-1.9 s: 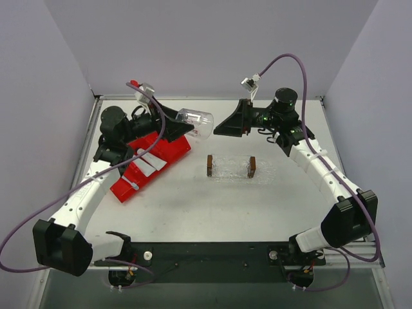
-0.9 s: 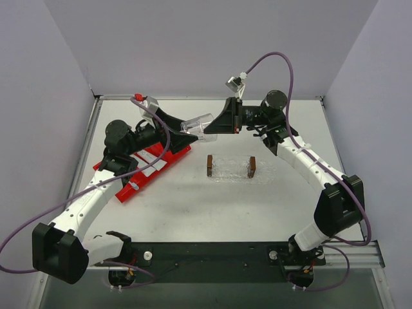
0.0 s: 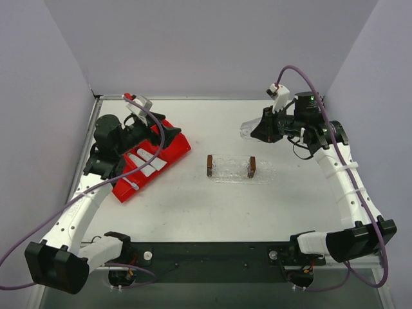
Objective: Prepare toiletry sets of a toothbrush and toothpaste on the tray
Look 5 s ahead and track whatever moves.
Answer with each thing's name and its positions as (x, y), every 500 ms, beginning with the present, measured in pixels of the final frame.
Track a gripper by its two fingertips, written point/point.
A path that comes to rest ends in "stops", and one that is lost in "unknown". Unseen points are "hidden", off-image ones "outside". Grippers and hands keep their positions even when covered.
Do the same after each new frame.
clear plastic cup: (254, 130) (273, 147) (271, 159) (268, 164) stops
robot's left gripper: (164, 116)/(180, 128) (148, 123)/(167, 134) (147, 129)/(166, 140) (146, 130)/(165, 141) (146, 131)/(165, 142) (146, 131)/(165, 142) (146, 131)/(165, 142) (146, 132)/(165, 143) (146, 132)/(165, 144) (145, 132)/(165, 143) (137, 144)/(156, 155)
robot's right gripper: (251, 134)/(252, 134) (273, 155)/(273, 155) (266, 164)/(266, 163) (263, 167)/(263, 167) (262, 168)/(262, 168) (261, 170)/(261, 170) (261, 173)/(261, 173) (260, 173)/(261, 172) (259, 173)/(263, 170) (261, 158)/(268, 154) (258, 151)/(266, 146)

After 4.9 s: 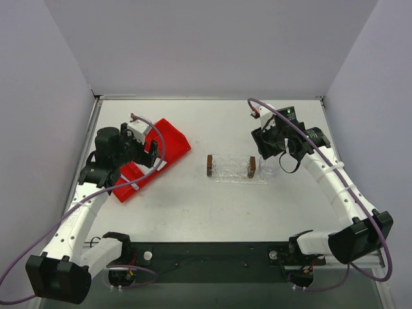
robot's left gripper: (141, 141)/(160, 152) (123, 156)/(141, 168) (135, 156)/(150, 170) (153, 156)/(166, 172) (152, 156)/(165, 171) (152, 155)/(165, 169) (154, 158)/(163, 167) (155, 158)/(162, 166) (158, 162)/(158, 163) (155, 154)/(155, 154) (148, 129)/(148, 129)
robot's right gripper: (260, 151)/(268, 146) (248, 158)/(257, 151) (242, 161)/(250, 154) stops

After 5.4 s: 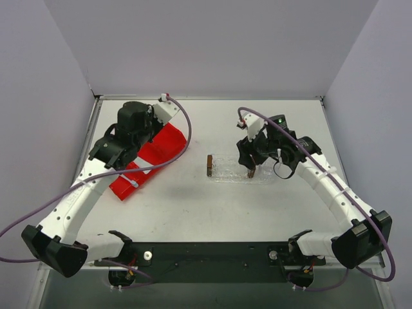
white toothpaste tube: hidden (182, 133) (203, 140) (216, 140) (217, 145) (217, 149) (219, 149) stops
robot's left gripper: (152, 120)/(152, 120) (177, 126)/(177, 126) (200, 131)/(200, 131) (215, 130)/(215, 130) (218, 135)/(218, 135) (218, 138)/(218, 138) (220, 140)/(220, 140) (220, 141)/(220, 141) stops
robot's right gripper: (240, 161)/(247, 154) (232, 147)/(236, 138) (244, 150)/(251, 141) (263, 163)/(272, 157) (267, 164)/(276, 159) stops

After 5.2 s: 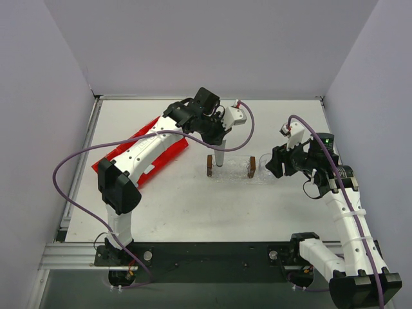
robot's left gripper: (221, 143)/(221, 143) (221, 144)/(221, 144) (221, 144)/(221, 144) (221, 144)/(221, 144) (221, 146)/(221, 146) (221, 147)/(221, 147) (221, 148)/(221, 148) (222, 148)/(222, 148) (220, 146)/(222, 151) (216, 136)/(223, 151) (162, 124)/(175, 138)

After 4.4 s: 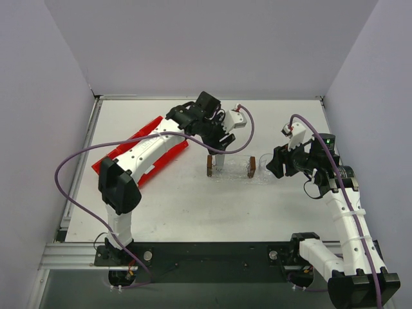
robot's left gripper: (218, 139)/(224, 153) (171, 120)/(183, 134) (147, 157)/(159, 169) (146, 157)/(157, 170) (146, 163)/(155, 174) (147, 164)/(154, 172) (147, 164)/(152, 170) (150, 166)/(151, 166) (150, 166)/(150, 166) (147, 147)/(147, 147) (146, 135)/(146, 135)

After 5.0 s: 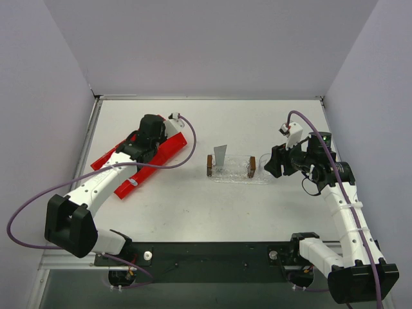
white toothpaste tube: hidden hidden hidden hidden hidden hidden hidden hidden (182, 115) (216, 113) (230, 128)
robot's left gripper: (146, 134)/(146, 134) (147, 138)/(147, 138) (147, 140)/(147, 140) (145, 140)/(148, 144) (143, 141)/(147, 146) (144, 145)/(146, 147) (144, 143)/(145, 144) (145, 126)/(146, 127) (176, 110)/(177, 111) (217, 110)/(218, 111) (230, 122)/(230, 123)
robot's right gripper: (266, 167)/(274, 162) (266, 167)/(274, 162) (266, 167)/(274, 162) (266, 167)/(274, 162) (266, 167)/(274, 162) (266, 166)/(275, 162) (266, 166)/(275, 162) (266, 166)/(275, 162) (267, 166)/(276, 162) (272, 165)/(281, 161) (273, 164)/(283, 160)

